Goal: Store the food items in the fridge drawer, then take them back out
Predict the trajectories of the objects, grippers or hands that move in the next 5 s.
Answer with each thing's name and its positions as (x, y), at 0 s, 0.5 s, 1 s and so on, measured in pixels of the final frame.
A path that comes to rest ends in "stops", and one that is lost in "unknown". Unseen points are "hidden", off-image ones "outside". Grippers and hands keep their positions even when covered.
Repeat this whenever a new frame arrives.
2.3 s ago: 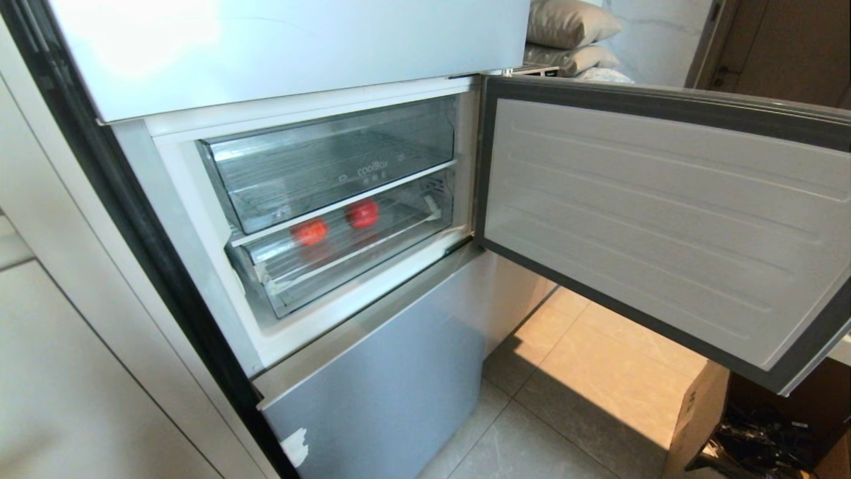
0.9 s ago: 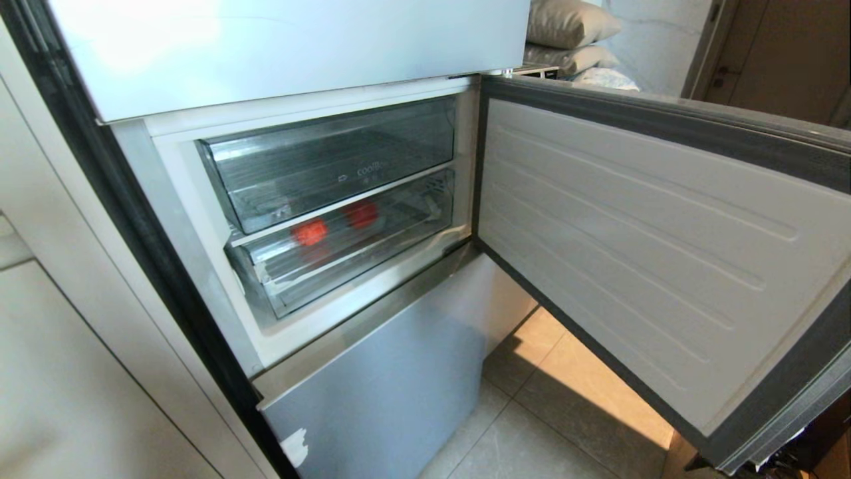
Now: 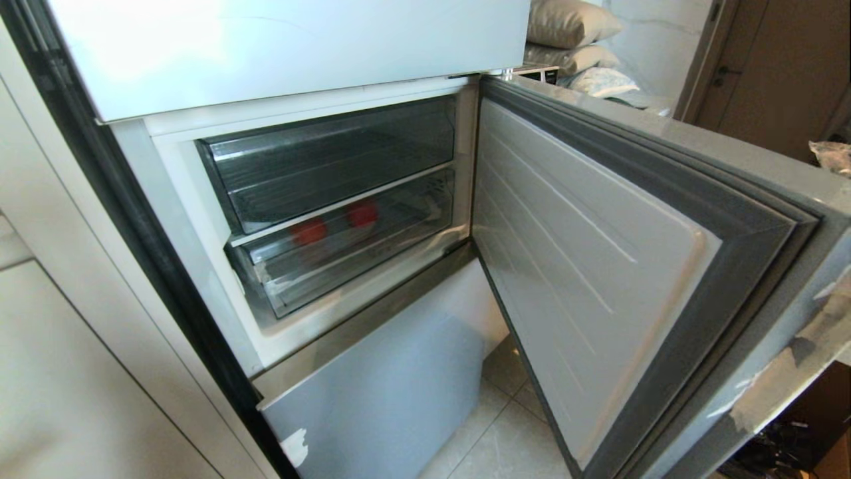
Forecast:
silver fridge door: (656, 277) (638, 281) (476, 276) (349, 232) (326, 222) stops
robot's left gripper: outside outside outside outside outside outside outside outside outside outside (10, 282)
robot's right gripper: (777, 216) (638, 220) (524, 209) (458, 230) (524, 267) (796, 389) outside stops

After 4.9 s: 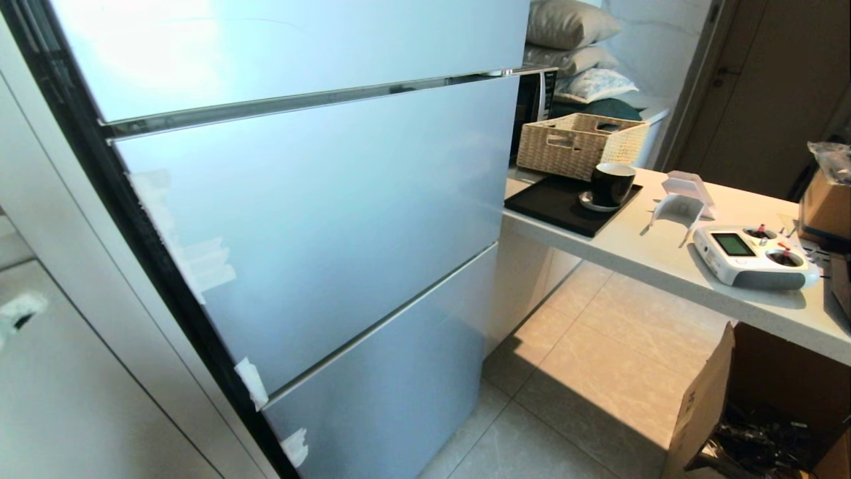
silver fridge door: (326, 222) (326, 222) (326, 222) (328, 222) (332, 226) (338, 234) (355, 248) (496, 271) (639, 265) (668, 233) (674, 214)
robot's left gripper: outside (81, 212) (133, 226) (171, 239) (179, 254) (182, 272) (219, 339) (183, 367) (102, 372) outside outside

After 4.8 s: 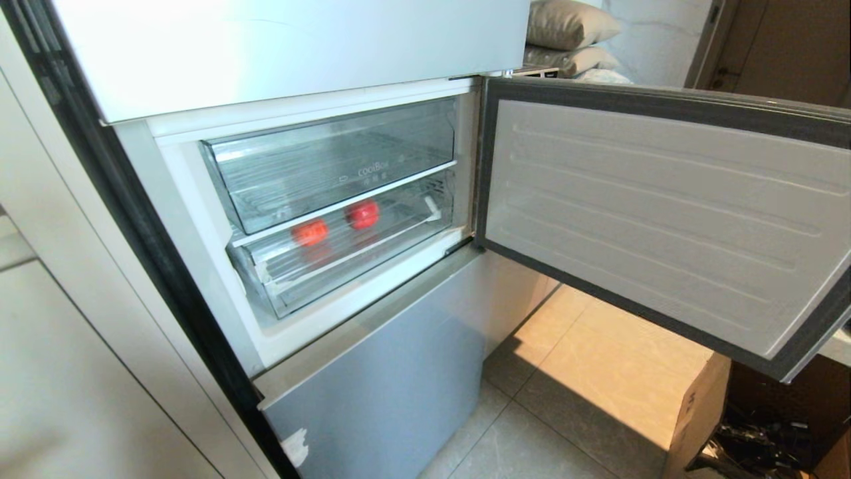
silver fridge door: (673, 212) (675, 217) (678, 222) (739, 230) (800, 250) (824, 285) (827, 293) stops
clear plastic drawer: (346, 238) (349, 237) (353, 236) (456, 231) (590, 241) (648, 249) (657, 250) stops
small orange pumpkin: (310, 232) (314, 230) (317, 229) (413, 220) (524, 223) (573, 227) (581, 228) stops
red apple: (362, 213) (365, 213) (369, 213) (463, 209) (580, 219) (635, 226) (644, 228) stops
robot's right gripper: outside outside outside outside outside outside outside (726, 353) (620, 290) (590, 270) (578, 257)

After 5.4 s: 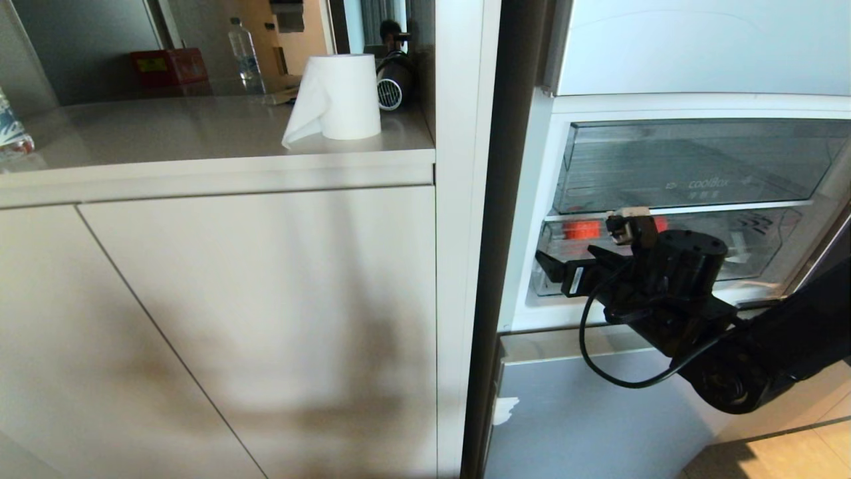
clear plastic drawer: (657, 250) (657, 250) (657, 250) (669, 259) (688, 278) (693, 283) (693, 283) (693, 283) (693, 283) (699, 293) (701, 295)
small orange pumpkin: (581, 228) (581, 228) (581, 228) (590, 234) (612, 257) (620, 265) (620, 265) (620, 265) (620, 265) (629, 274) (632, 277)
red apple: (644, 228) (644, 228) (644, 228) (656, 234) (689, 258) (699, 266) (699, 266) (699, 266) (699, 266) (713, 278) (717, 281)
robot's right gripper: (571, 255) (558, 251) (537, 257) (547, 272) (601, 326) (687, 360) (815, 311) (725, 259) (671, 254) (703, 283) (683, 264)

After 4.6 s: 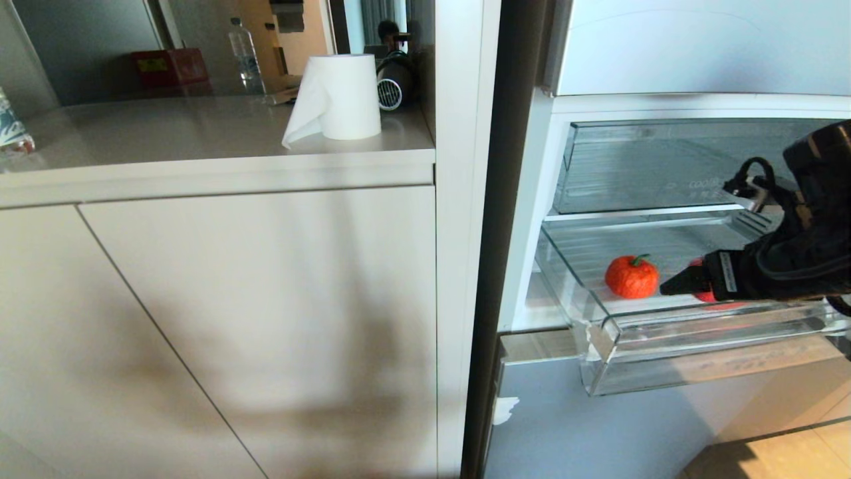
silver fridge door: (835, 294) (835, 294) (835, 294) (832, 294) (832, 294) (835, 294) (835, 294) (835, 294) (832, 293) (783, 227) (720, 223)
clear plastic drawer: (701, 295) (701, 295) (701, 295) (697, 293) (697, 293) (701, 293) (701, 293) (701, 293) (698, 291) (589, 270) (461, 268)
small orange pumpkin: (632, 277) (632, 277) (632, 277) (627, 275) (636, 262) (670, 252) (735, 253) hidden hidden hidden hidden
red apple: (717, 281) (717, 281) (717, 281) (711, 278) (711, 278) (714, 278) (714, 278) (714, 278) (711, 277) (603, 252) (489, 238)
robot's right gripper: (712, 283) (669, 263) (632, 263) (626, 272) (636, 258) (677, 246) (781, 242) outside stops

